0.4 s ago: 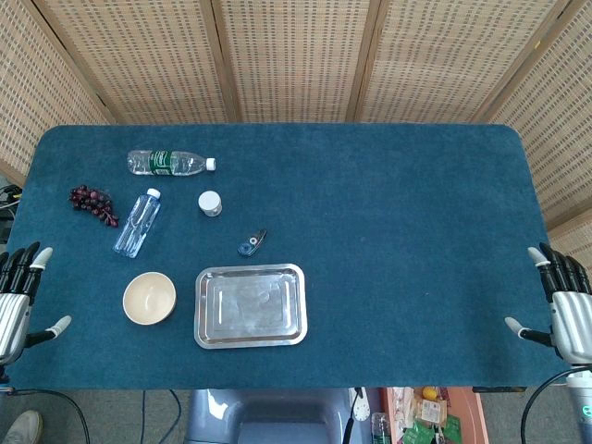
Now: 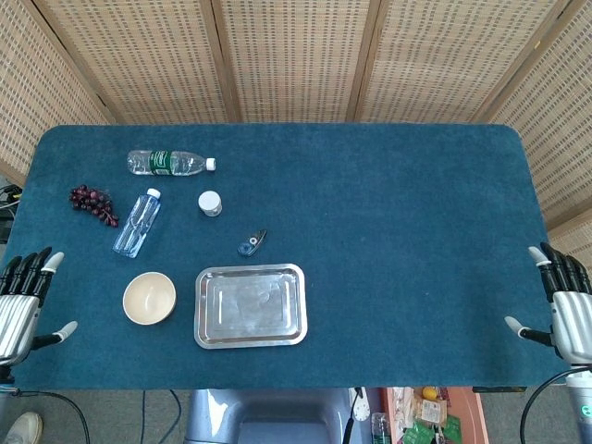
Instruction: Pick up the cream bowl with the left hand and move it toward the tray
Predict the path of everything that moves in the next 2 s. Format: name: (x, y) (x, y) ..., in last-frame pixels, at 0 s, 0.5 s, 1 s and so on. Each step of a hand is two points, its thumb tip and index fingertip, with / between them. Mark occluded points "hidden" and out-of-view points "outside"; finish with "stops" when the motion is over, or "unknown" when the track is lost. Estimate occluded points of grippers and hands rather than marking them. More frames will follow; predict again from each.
cream bowl: (149, 298) (149, 298) (149, 298) (150, 290) (197, 295)
left hand: (75, 324)/(62, 254) (111, 337)/(114, 312) (141, 328)/(144, 314) (141, 317)/(142, 310) (182, 318)/(186, 314)

